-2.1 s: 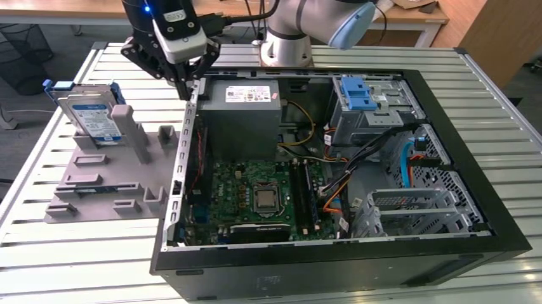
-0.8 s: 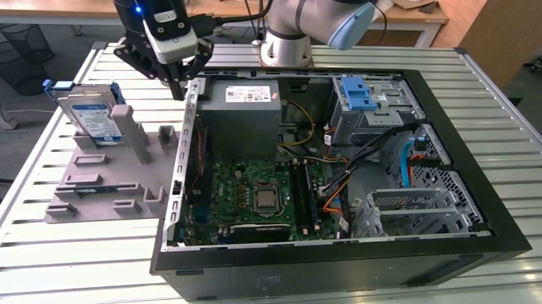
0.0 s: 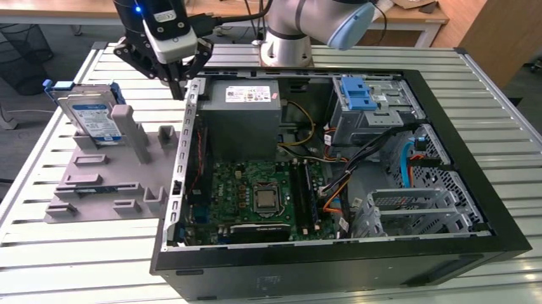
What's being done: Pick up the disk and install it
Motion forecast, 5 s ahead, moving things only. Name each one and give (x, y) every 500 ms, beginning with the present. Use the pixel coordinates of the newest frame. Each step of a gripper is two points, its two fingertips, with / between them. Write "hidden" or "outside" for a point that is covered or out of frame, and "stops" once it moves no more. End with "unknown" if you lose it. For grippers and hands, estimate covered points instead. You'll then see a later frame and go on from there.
robot gripper: (176, 99)/(182, 99) (176, 98)/(182, 98) (175, 98)/(181, 98) (173, 97)/(179, 97) (171, 97)/(177, 97) (169, 97)/(175, 97) (167, 96)/(173, 96) (165, 96)/(171, 96) (162, 96)/(168, 96) stops

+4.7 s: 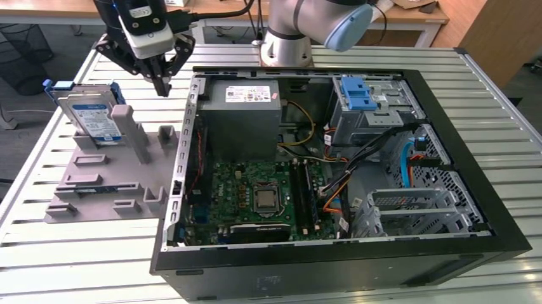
robot gripper: (160, 95)/(166, 95) (159, 95)/(165, 95) (158, 95)/(164, 95) (156, 95)/(162, 95) (153, 93)/(159, 93) (152, 92)/(158, 92) stops

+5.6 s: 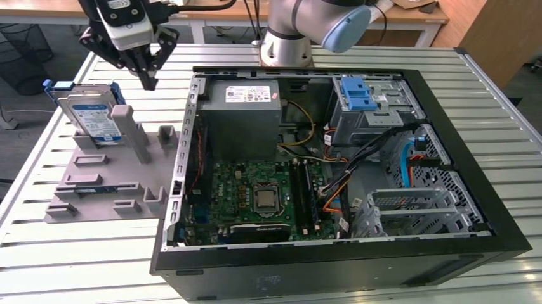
robot gripper: (147, 89)/(152, 89) (145, 89)/(150, 89) (144, 89)/(150, 89) (144, 89)/(150, 89) (142, 89)/(148, 89) (138, 88)/(144, 88) (133, 87)/(139, 87) (131, 86)/(137, 86) stops

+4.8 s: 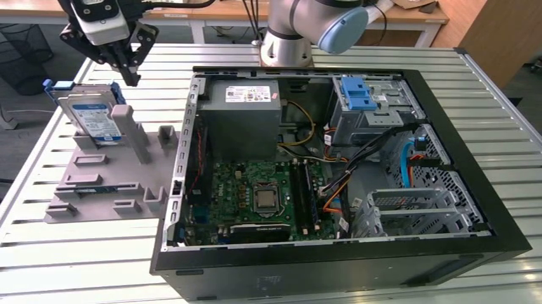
robot gripper: (129, 84)/(135, 84) (126, 84)/(132, 84) (122, 82)/(128, 82) (119, 80)/(126, 80) (119, 80)/(126, 80) (119, 80)/(125, 80) (117, 80)/(124, 80) (116, 80)/(123, 80) (115, 80)/(121, 80) (113, 80)/(119, 80) (109, 80)/(115, 80)

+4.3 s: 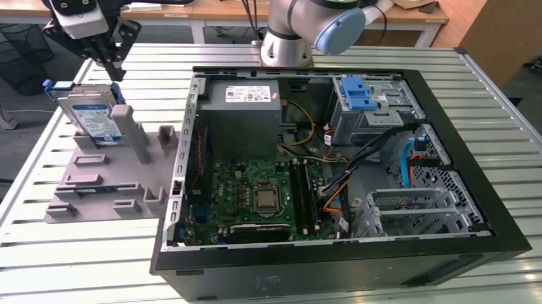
robot gripper: (114, 80)/(120, 80) (111, 80)/(117, 80) (107, 80)/(113, 80) (104, 80)/(110, 80) (104, 80)/(109, 80) (103, 80)/(109, 80) (103, 80)/(109, 80) (100, 80)/(107, 80) (99, 80)/(105, 80) stops

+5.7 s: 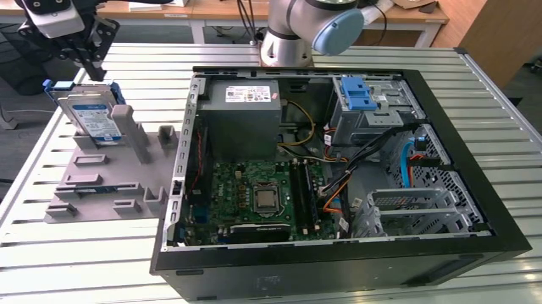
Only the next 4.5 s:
robot gripper: (95, 80)/(101, 80) (93, 80)/(99, 80) (91, 80)/(97, 80) (89, 80)/(95, 80) (87, 80)/(93, 80) (83, 80)/(89, 80) (79, 80)/(85, 80) (75, 80)/(81, 80) stops

